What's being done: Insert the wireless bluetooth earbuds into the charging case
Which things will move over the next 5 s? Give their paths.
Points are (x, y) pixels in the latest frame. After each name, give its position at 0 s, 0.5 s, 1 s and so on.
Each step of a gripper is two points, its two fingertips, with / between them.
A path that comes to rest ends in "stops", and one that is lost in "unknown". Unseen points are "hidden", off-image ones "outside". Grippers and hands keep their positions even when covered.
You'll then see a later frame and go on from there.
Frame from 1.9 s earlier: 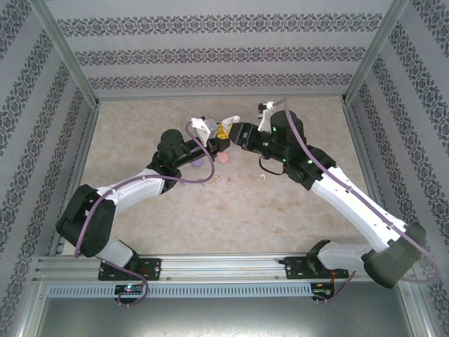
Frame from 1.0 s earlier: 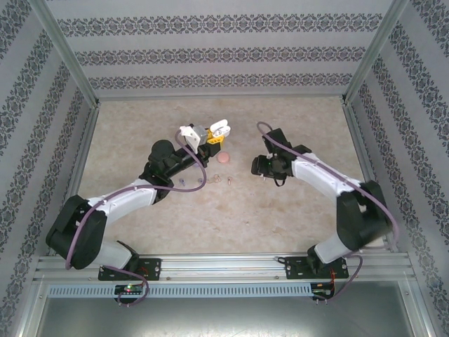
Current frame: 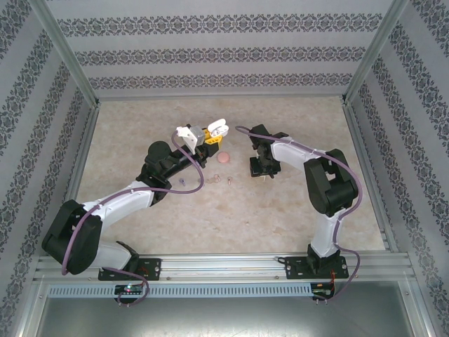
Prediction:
robot's left gripper: (218, 132)/(221, 136) (218, 132)/(221, 136) (218, 132)/(221, 136) (218, 132)/(221, 136) (218, 132)/(221, 136) (219, 132)/(223, 136) (224, 128)/(227, 132) (227, 129)/(229, 134) stops
robot's right gripper: (257, 174)/(267, 173) (258, 175)/(266, 174) (259, 176)/(266, 175) (260, 175)/(265, 175) (260, 160)/(266, 160) (250, 123)/(257, 122) (240, 111)/(247, 108) (232, 117)/(238, 114) (230, 120)/(236, 117) (231, 120)/(237, 117) (229, 125)/(235, 121)

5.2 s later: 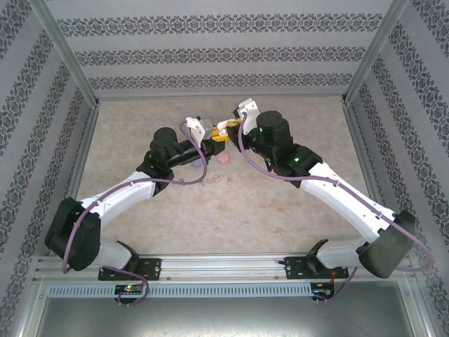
white charging case: (227, 127) (227, 128) (227, 128) (228, 129) (230, 132) (232, 136) (235, 136) (248, 136) (273, 160) (277, 165) (276, 166)
white earbud: hidden hidden hidden (234, 131) (236, 134) (238, 138) (239, 140) hidden hidden hidden hidden
robot's left gripper: (227, 132)/(229, 136) (227, 133)/(229, 137) (227, 133)/(230, 137) (227, 132)/(230, 136) (228, 131)/(230, 136) (231, 138)/(233, 143) (232, 138)/(234, 142) (244, 135)/(247, 138) (273, 161)/(276, 161) (271, 167)/(277, 167) (258, 163)/(273, 165)
robot's right gripper: (229, 125)/(235, 122) (228, 127)/(236, 122) (229, 130)/(240, 124) (229, 137)/(246, 129) (244, 98)/(254, 98) (230, 110)/(231, 110) (235, 136)/(236, 136) (280, 137)/(285, 139) (290, 148)/(301, 155) (291, 145)/(304, 153) (290, 143)/(305, 152)

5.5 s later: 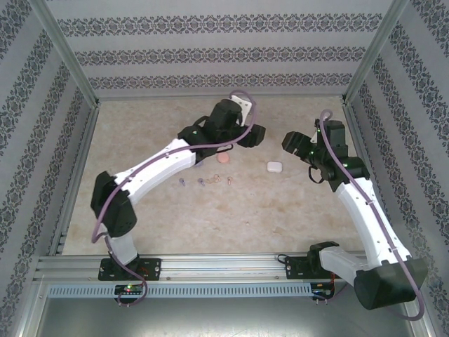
robot's left gripper: (243, 123)/(261, 131) (199, 120)/(224, 129) (164, 121)/(191, 123) (148, 126)/(172, 120) (149, 129)/(172, 121) (150, 131)/(173, 123) (151, 131)/(173, 123) (152, 133)/(174, 125) stops
robot's right gripper: (288, 140)/(307, 149) (266, 141)/(292, 147) (255, 129)/(282, 135) (227, 136)/(249, 140) (221, 147)/(240, 154) (219, 150)/(237, 156) (217, 155)/(235, 159) (221, 160)/(239, 164) (217, 152)/(236, 156) (217, 154)/(235, 159) (220, 158)/(236, 162)

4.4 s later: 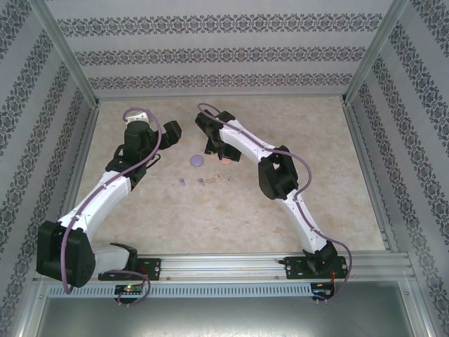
round pink charging case: (226, 159) (224, 158) (224, 158) (227, 157) (229, 156) (231, 140) (229, 140) stops
robot's left gripper: (153, 134)/(175, 125) (154, 134)/(176, 126) (156, 135)/(178, 127) (160, 135)/(181, 128) (174, 143)/(192, 137) (199, 142)/(210, 140) (218, 143)/(224, 142) (223, 141)/(229, 140) (224, 138)/(229, 137) stops
robot's right gripper: (216, 153)/(235, 158) (221, 158)/(236, 162) (220, 158)/(234, 161) (222, 158)/(232, 160) (226, 154)/(236, 158) (228, 135)/(236, 143) (227, 134)/(234, 143) (225, 132)/(232, 141) (224, 132)/(231, 141) (224, 131)/(230, 141) (224, 121)/(235, 139)

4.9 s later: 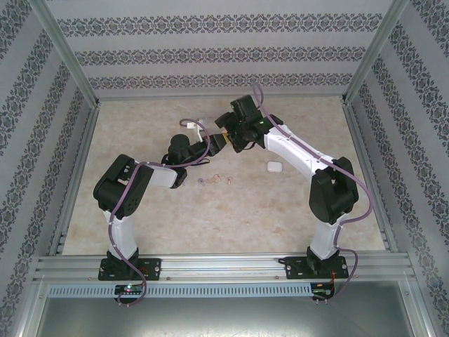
round pink charging case: (227, 138) (229, 140) (231, 141) (231, 140) (231, 137) (231, 135) (232, 133) (232, 134) (232, 134) (233, 133) (236, 132)
robot's right gripper: (221, 126)/(232, 142) (244, 123)/(257, 134) (235, 135)/(246, 137) (233, 138)/(242, 140) (245, 145)/(253, 148) (238, 143)/(244, 144) (237, 139)/(242, 140) (236, 136)/(241, 137) (237, 136)/(238, 136) (236, 136)/(237, 136) (242, 133)/(242, 133)

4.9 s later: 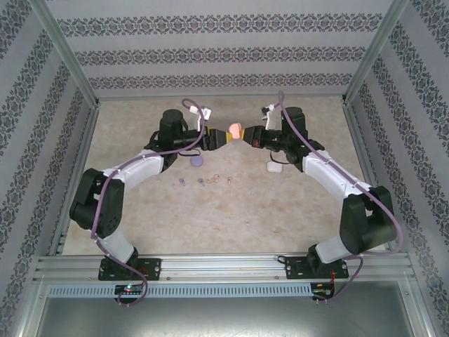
round pink charging case: (236, 131) (238, 135) (235, 144) (227, 145) (227, 145) (228, 146) (229, 146) (221, 143) (206, 129) (189, 115) (173, 103)
robot's left gripper: (224, 133)/(231, 136) (218, 122)/(226, 129) (219, 143)/(224, 148) (224, 149)/(227, 153) (225, 149)/(228, 152) (226, 149)/(228, 151) (226, 150)/(227, 152) (225, 151)/(226, 152) (206, 132)/(208, 134) (186, 118)/(189, 120) (174, 106)/(178, 108)
robot's right gripper: (241, 134)/(241, 135) (243, 132)/(244, 132) (239, 146)/(239, 146) (232, 145)/(232, 145) (232, 145)/(232, 145) (233, 146)/(233, 146) (233, 147)/(234, 147) (235, 141)/(240, 139) (242, 141)/(255, 140) (226, 169)/(239, 167) (215, 171)/(227, 168)

